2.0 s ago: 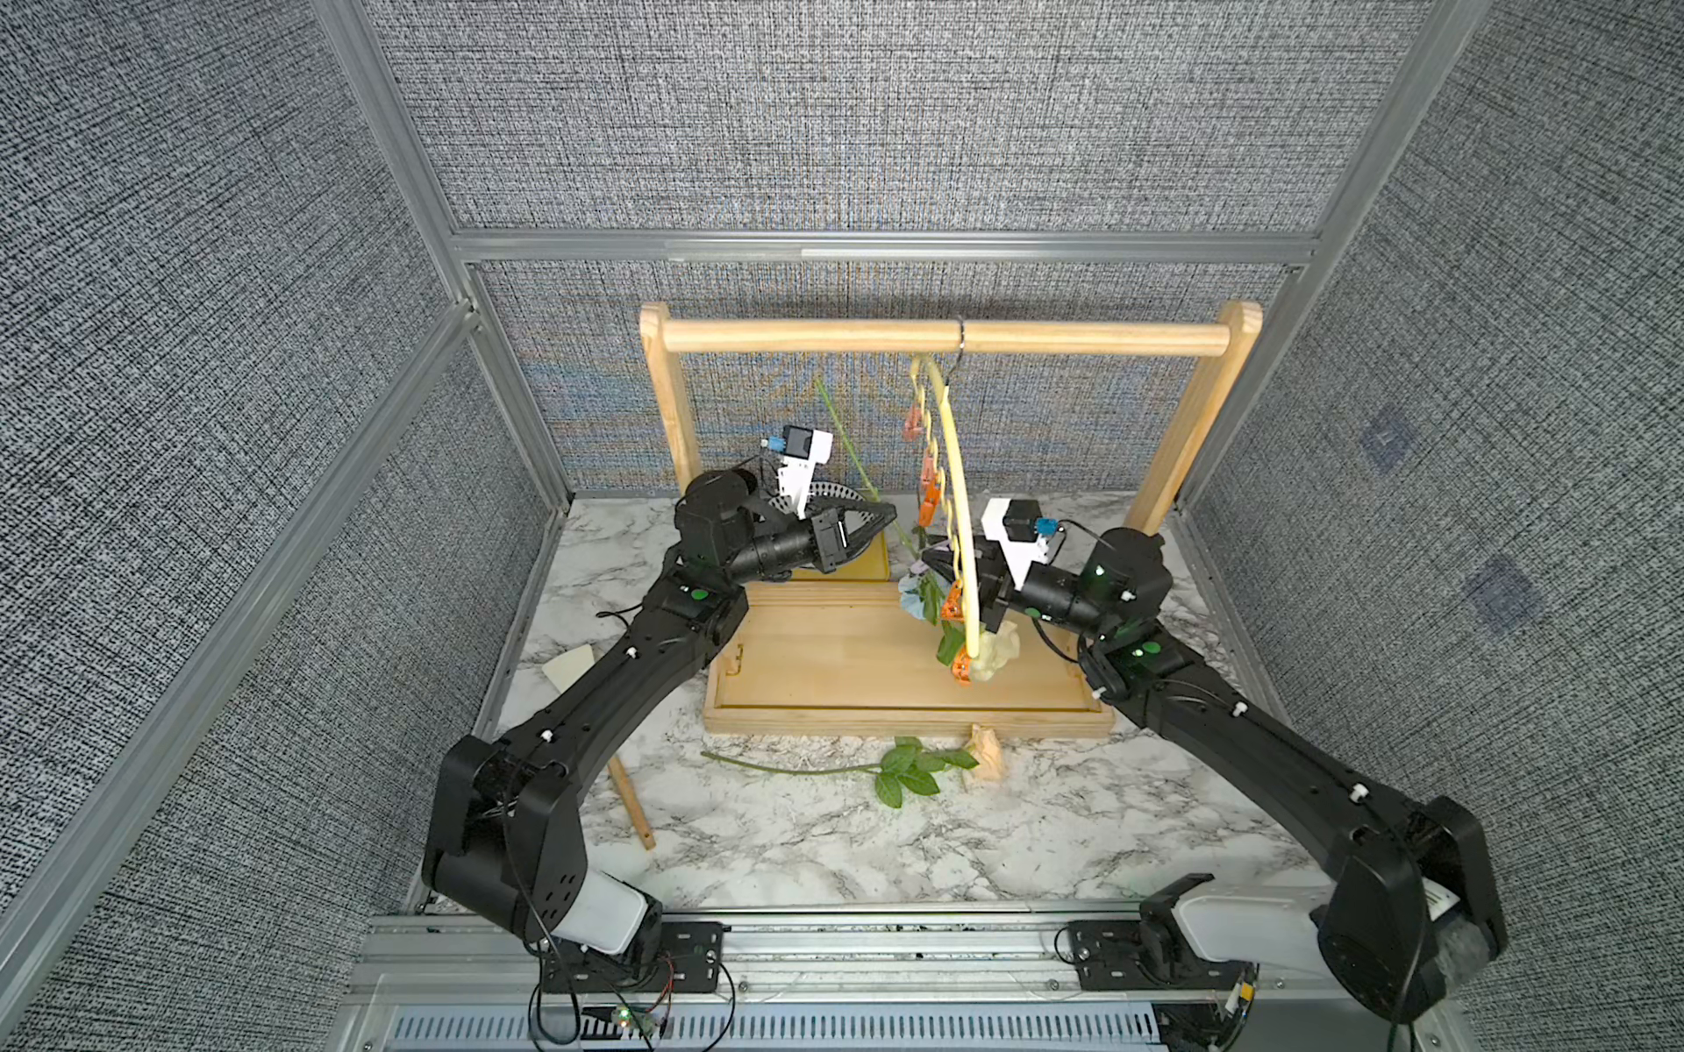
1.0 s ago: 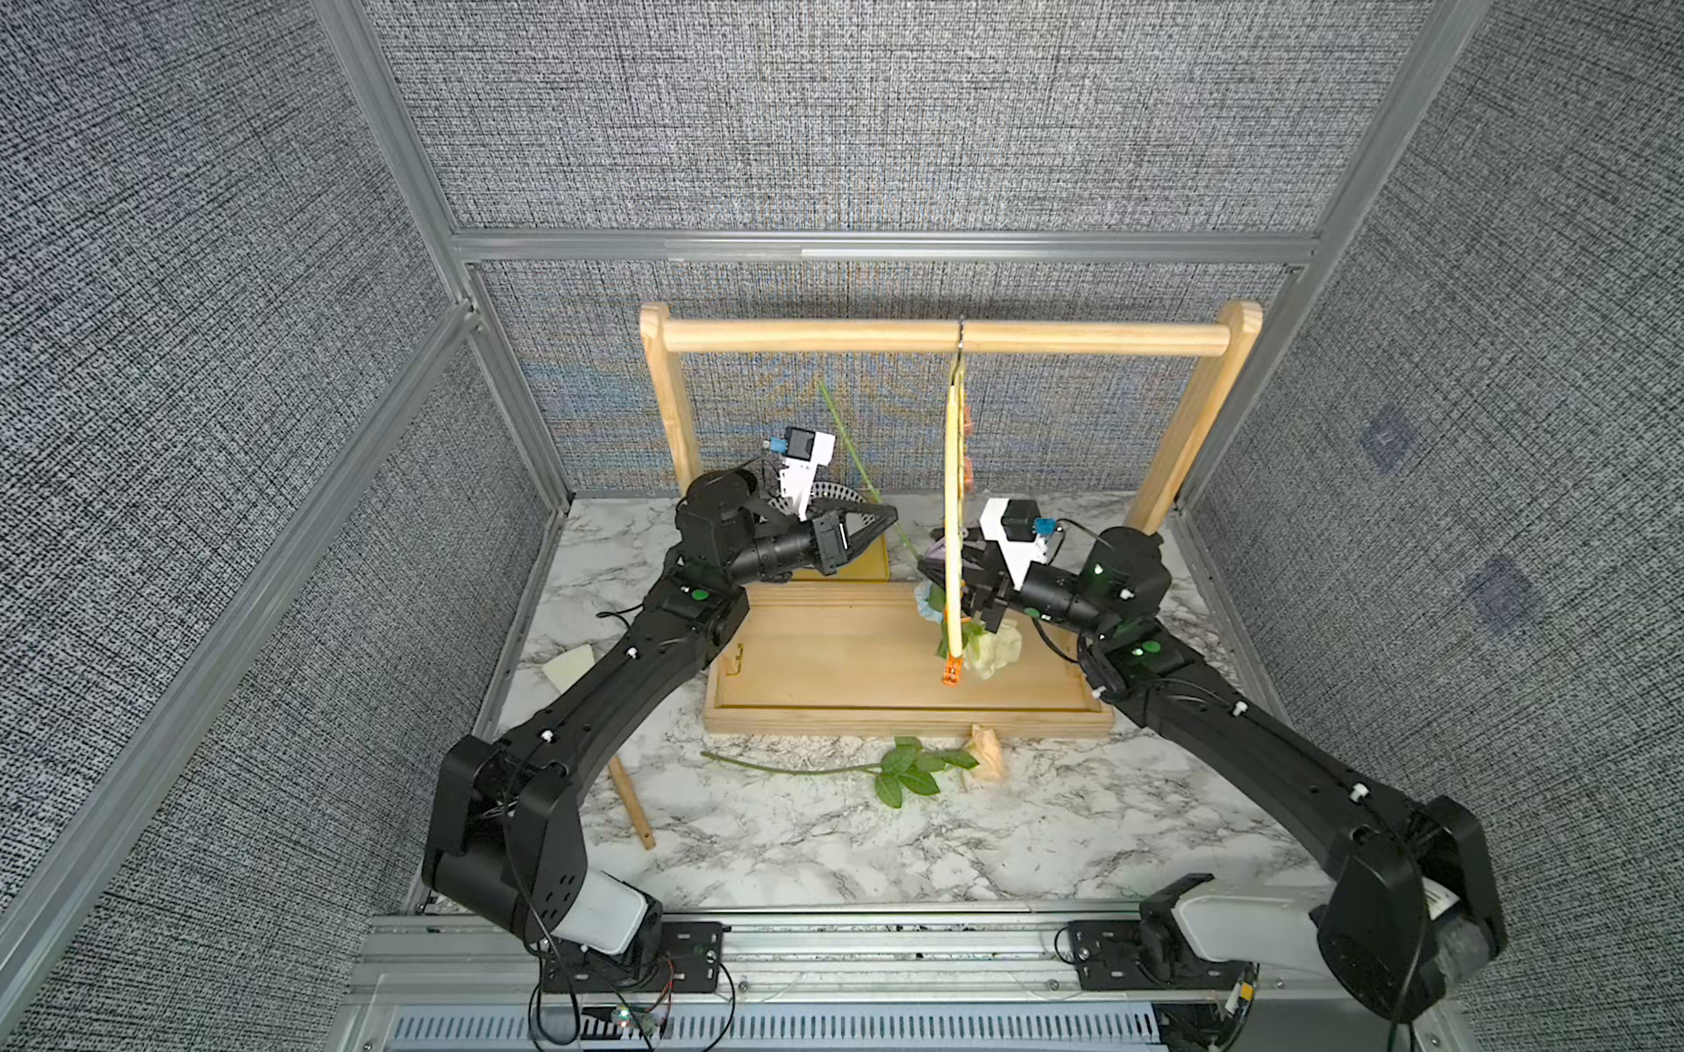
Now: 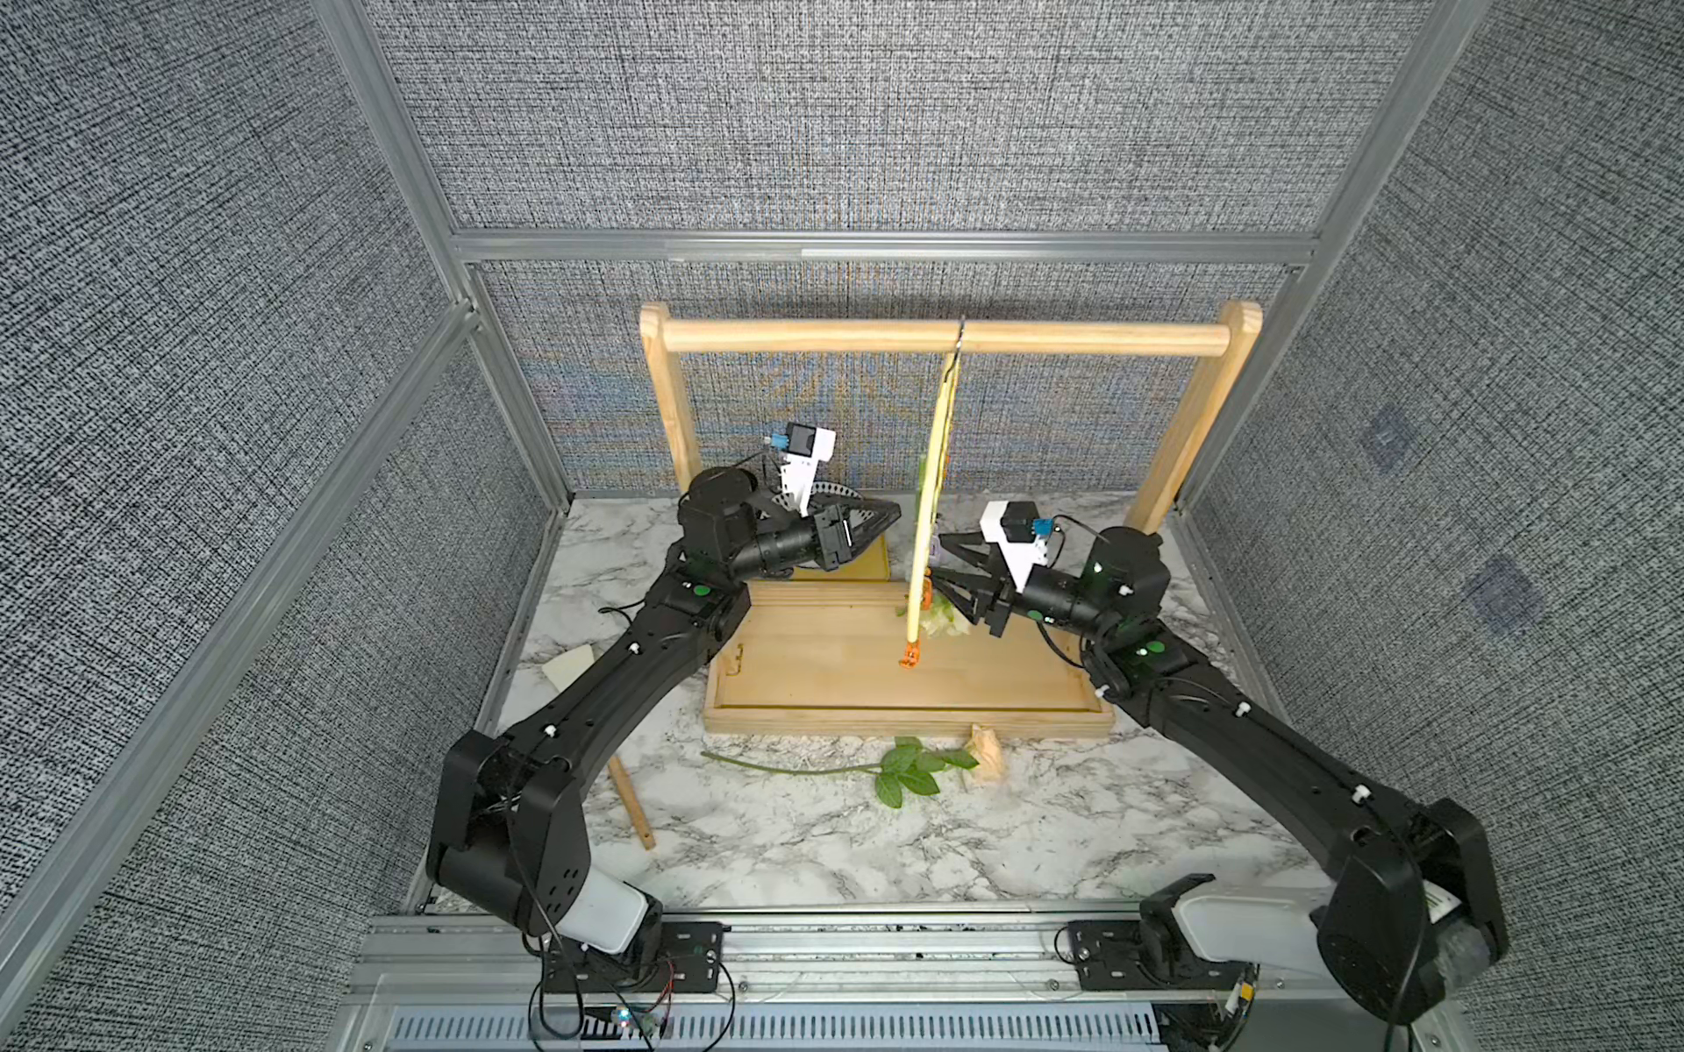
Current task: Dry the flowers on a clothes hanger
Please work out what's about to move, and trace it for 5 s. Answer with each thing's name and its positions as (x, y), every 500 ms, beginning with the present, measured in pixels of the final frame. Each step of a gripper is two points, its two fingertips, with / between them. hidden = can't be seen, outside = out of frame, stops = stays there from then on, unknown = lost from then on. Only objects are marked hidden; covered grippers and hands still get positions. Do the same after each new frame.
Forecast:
peach rose: (879, 765) (879, 765) (879, 765) (879, 765) (879, 765) (879, 765) (879, 765) (877, 772) (881, 789) (847, 768) (850, 708)
robot's left gripper: (890, 507)/(898, 510) (887, 508)/(900, 514) (868, 507)/(897, 520) (799, 507)/(852, 522) (741, 541)/(801, 549) (649, 597)/(718, 575) (610, 624)/(680, 590) (607, 633)/(675, 596) (606, 643)/(674, 606) (563, 601)/(643, 566) (611, 566)/(695, 573)
robot's right gripper: (922, 571)/(938, 541) (921, 573)/(936, 543) (925, 577)/(940, 546) (952, 639)/(965, 606) (953, 750)/(952, 711) (942, 782)/(937, 745) (940, 778)/(938, 744) (943, 787)/(941, 767) (949, 787)/(948, 784) (928, 773)/(928, 769) (916, 735)/(917, 732)

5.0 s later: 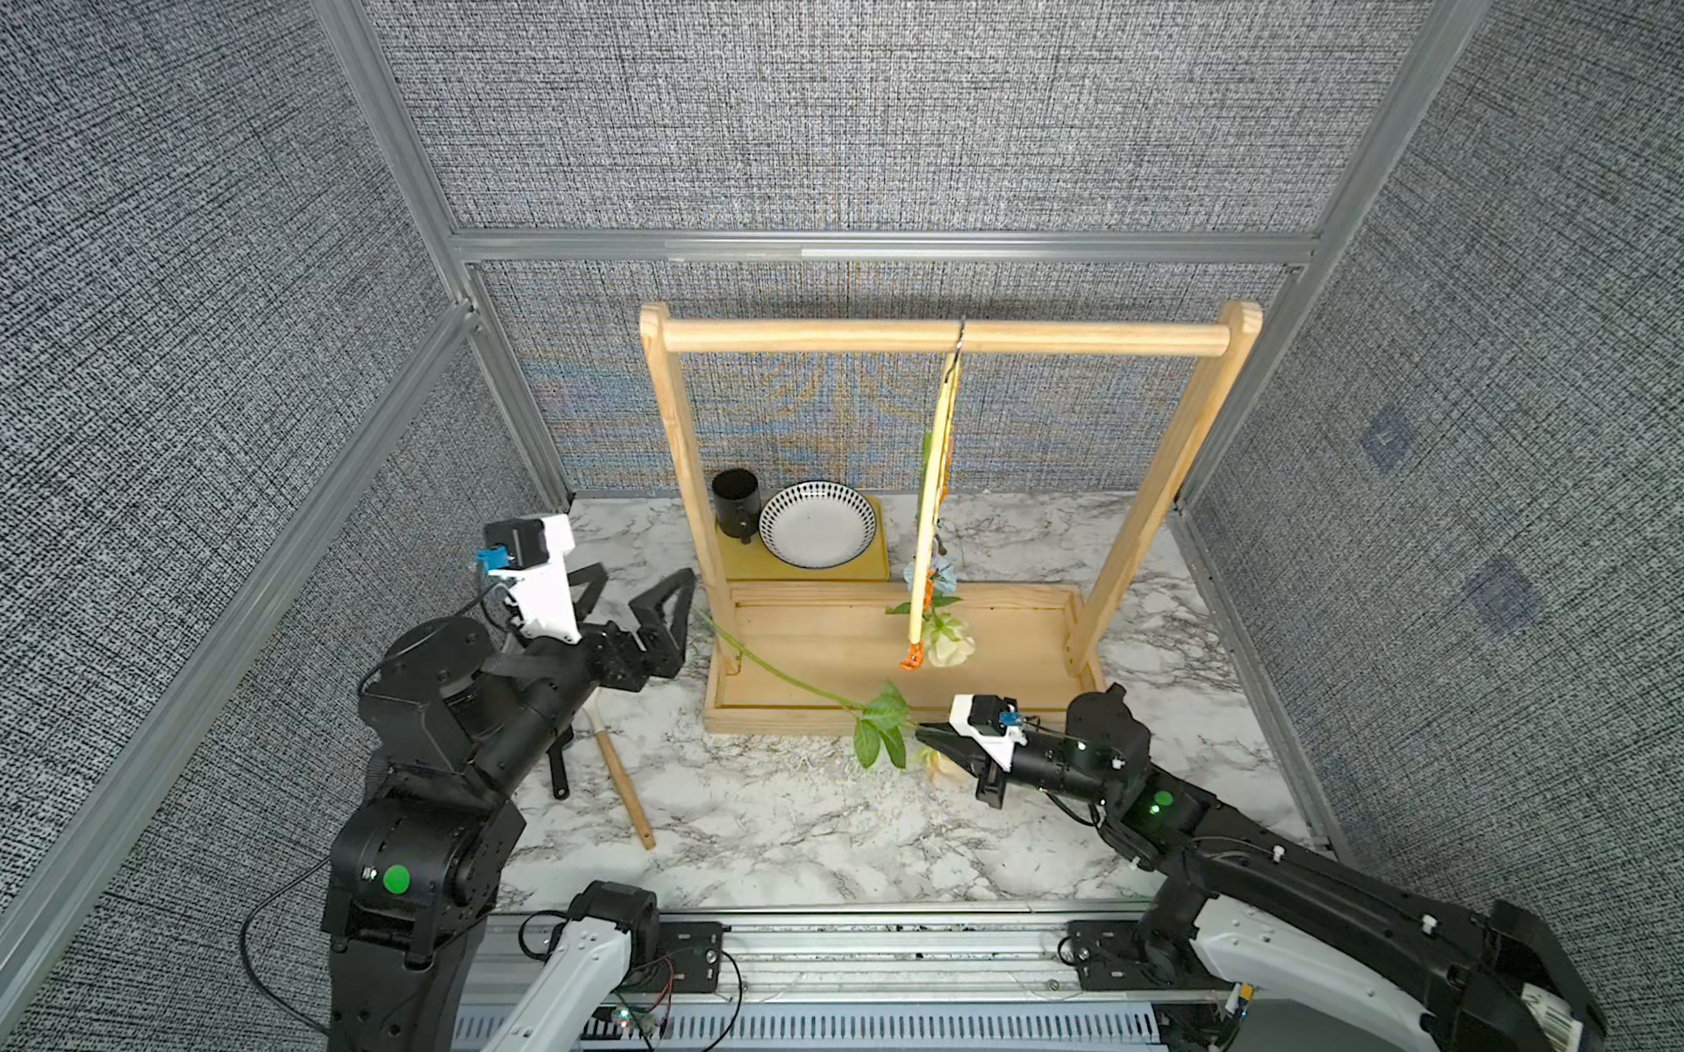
peach rose: (850, 707) (862, 653) (858, 632) (850, 604) (826, 589) (824, 600) (806, 627) (808, 644) (845, 644) (855, 647) (866, 648)
robot's left gripper: (610, 566)/(694, 573) (734, 579)/(782, 658) (785, 557)/(811, 611) (816, 567)/(826, 614) (813, 559)/(823, 590) (813, 573)/(815, 579) (790, 610)/(793, 615) (799, 607)/(802, 610) (828, 603)/(831, 605) (840, 605)/(843, 607) (846, 603)/(849, 606)
robot's right gripper: (916, 735)/(917, 732) (926, 711)/(928, 706) (919, 697)/(920, 691) (908, 683)/(910, 678) (886, 662)/(887, 659) (880, 696)/(886, 658) (919, 735)/(930, 686) (883, 681)/(903, 640) (865, 677)/(887, 633) (864, 659)/(883, 623) (873, 654)/(888, 627)

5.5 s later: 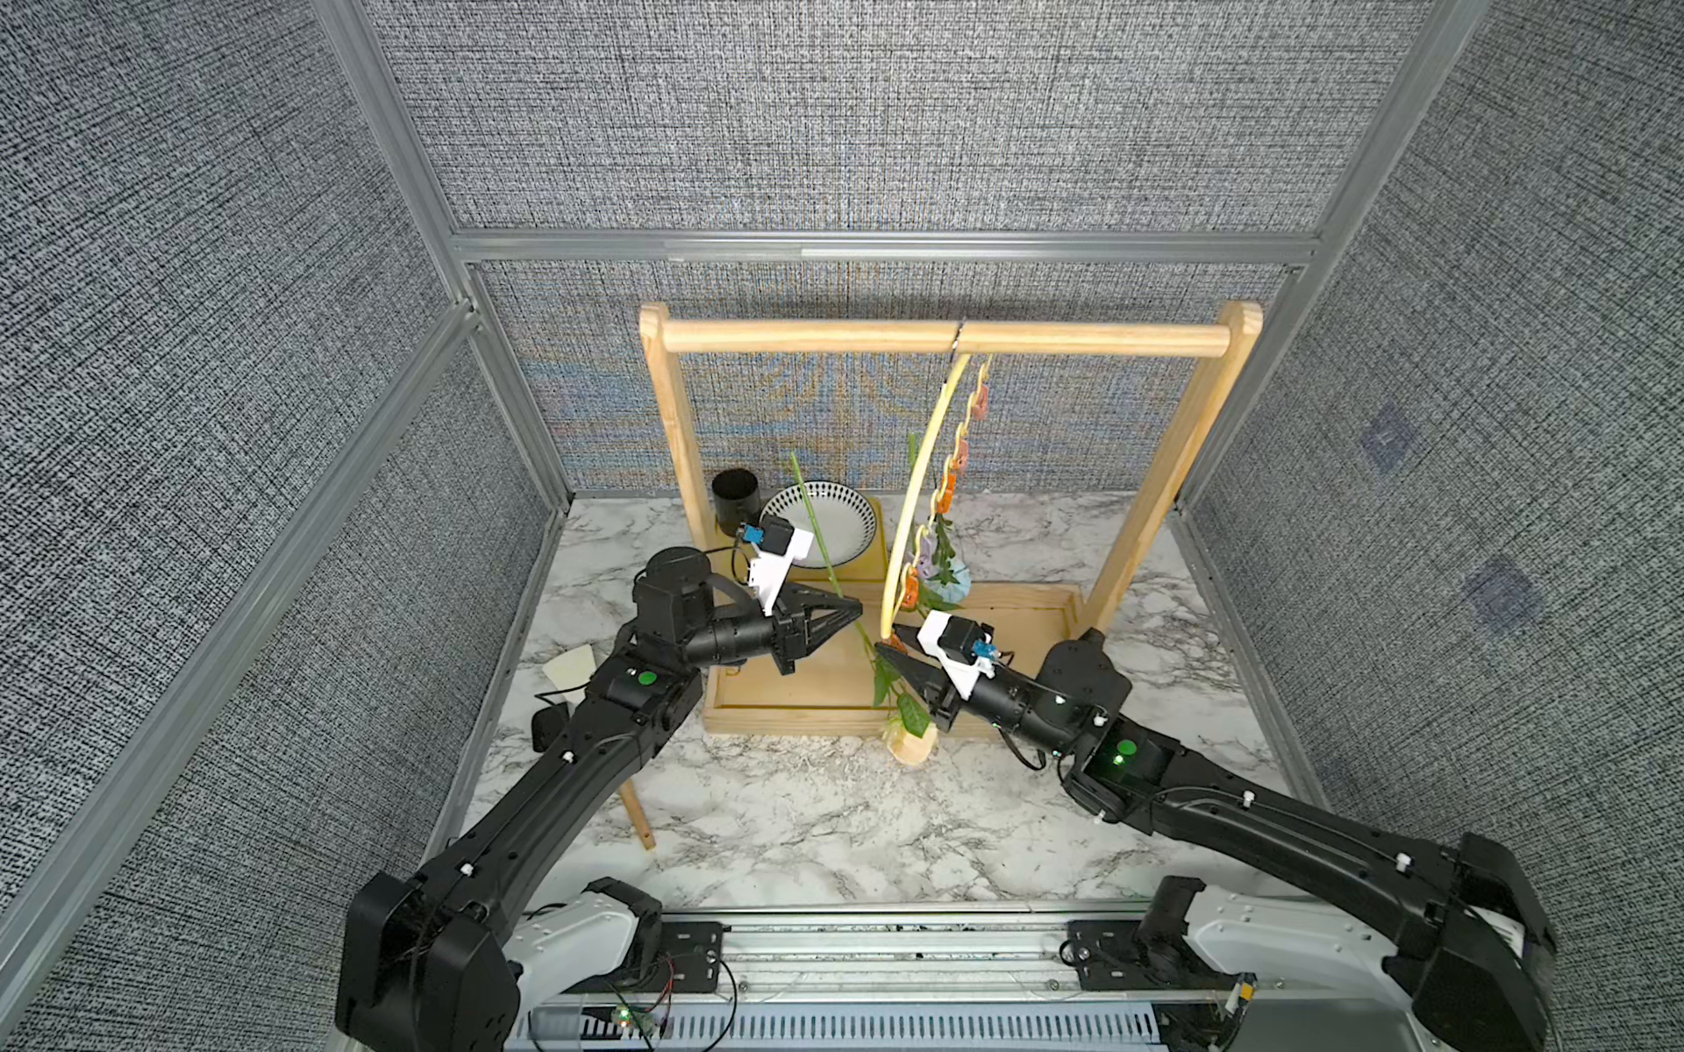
peach rose: (876, 650) (876, 644) (889, 652) (890, 653) (892, 654) (890, 653) (891, 648) (892, 647) (910, 650) (931, 647) (945, 652)
light blue flower: (947, 550) (937, 552) (941, 555) (940, 555) (942, 555) (940, 555) (939, 553) (937, 550) (929, 544) (918, 534) (916, 534)
robot's left gripper: (858, 606)/(861, 608) (863, 604)/(865, 608) (872, 616)/(873, 620) (874, 616)/(875, 620) (875, 618)/(876, 622) (877, 619)/(877, 623) (878, 614)/(878, 619) (878, 614)/(879, 618) (877, 603)/(881, 631) (862, 599)/(876, 659) (831, 607)/(854, 667)
robot's right gripper: (875, 646)/(884, 630) (872, 646)/(879, 633) (875, 646)/(880, 635) (882, 648)/(886, 637) (883, 649)/(889, 635) (882, 648)/(887, 637) (892, 650)/(897, 638) (893, 659)/(906, 630) (907, 667)/(924, 629) (915, 699)/(948, 632) (938, 723)/(976, 649)

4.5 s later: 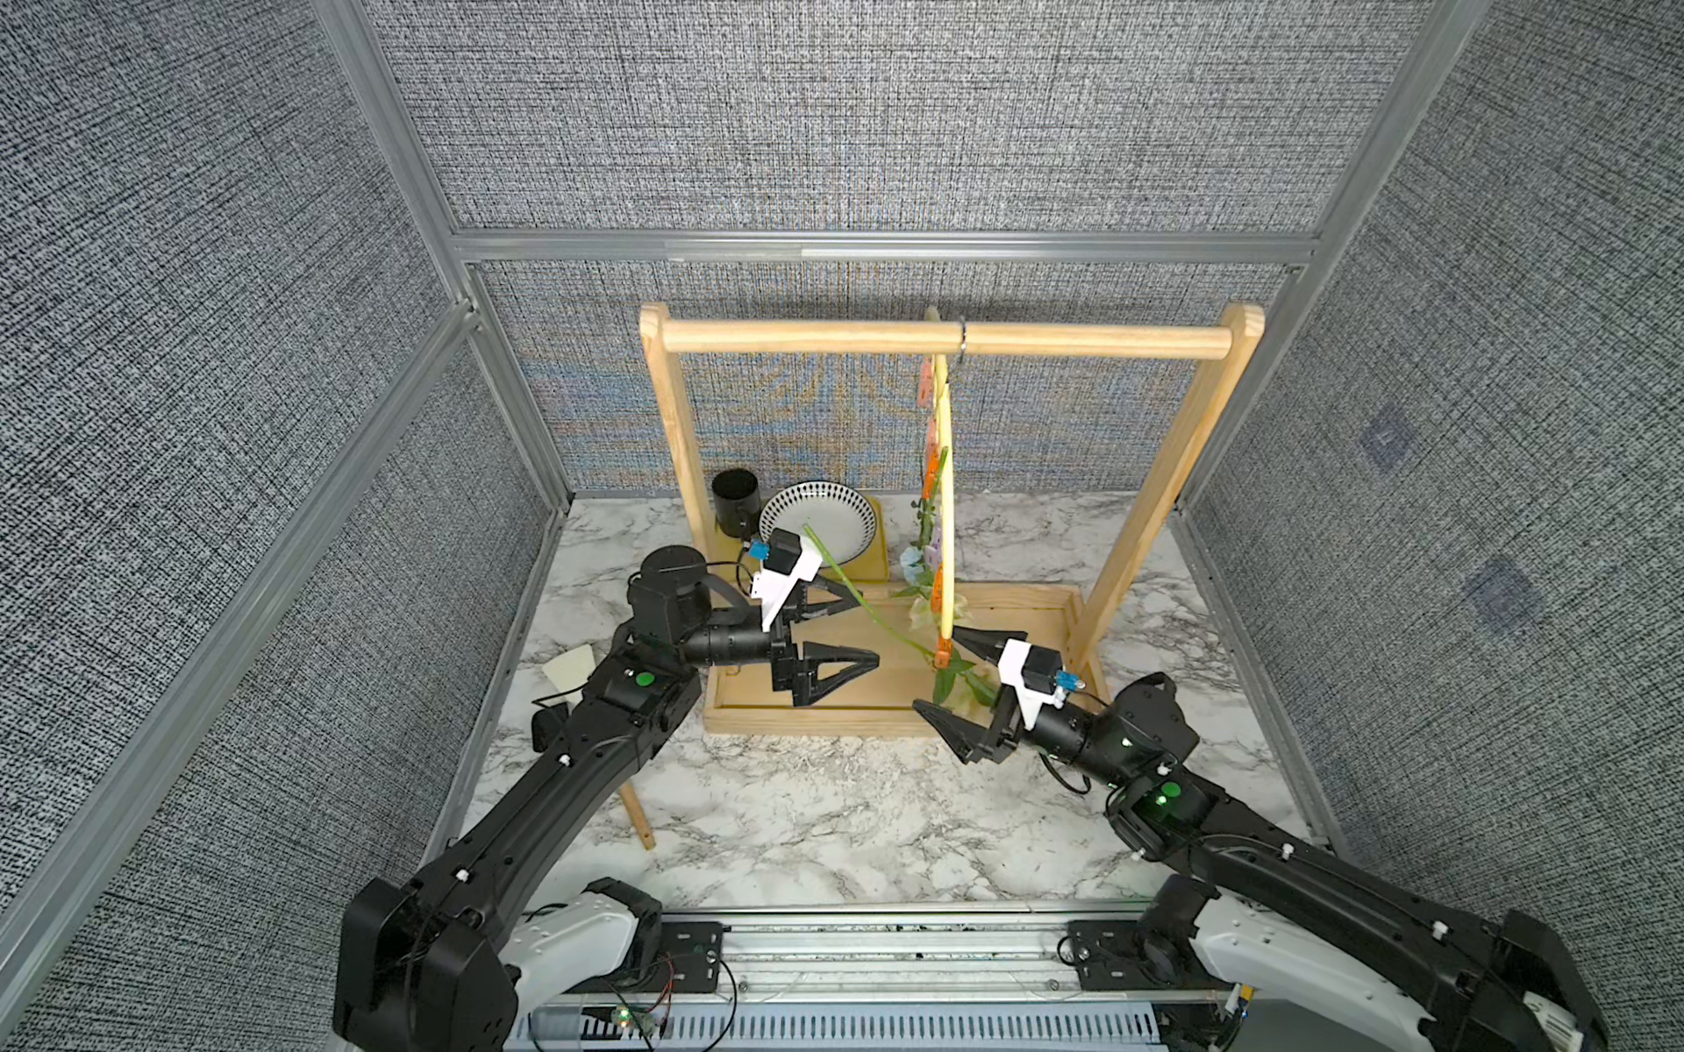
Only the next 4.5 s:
peach rose: (931, 647) (945, 652) (958, 652) (971, 652) (982, 652) stops
robot's left gripper: (862, 599)/(876, 659) (831, 607)/(854, 667) (786, 611)/(827, 663) (664, 602)/(735, 608) (620, 651)/(689, 636) (628, 653)/(695, 649) (641, 630)/(706, 634) stops
robot's right gripper: (915, 699)/(948, 632) (938, 723)/(976, 649) (991, 722)/(1041, 655) (1076, 667)/(1155, 647) (1134, 647)/(1212, 662) (1099, 679)/(1167, 686) (1054, 642)/(1116, 631) (1057, 641)/(1120, 632) stops

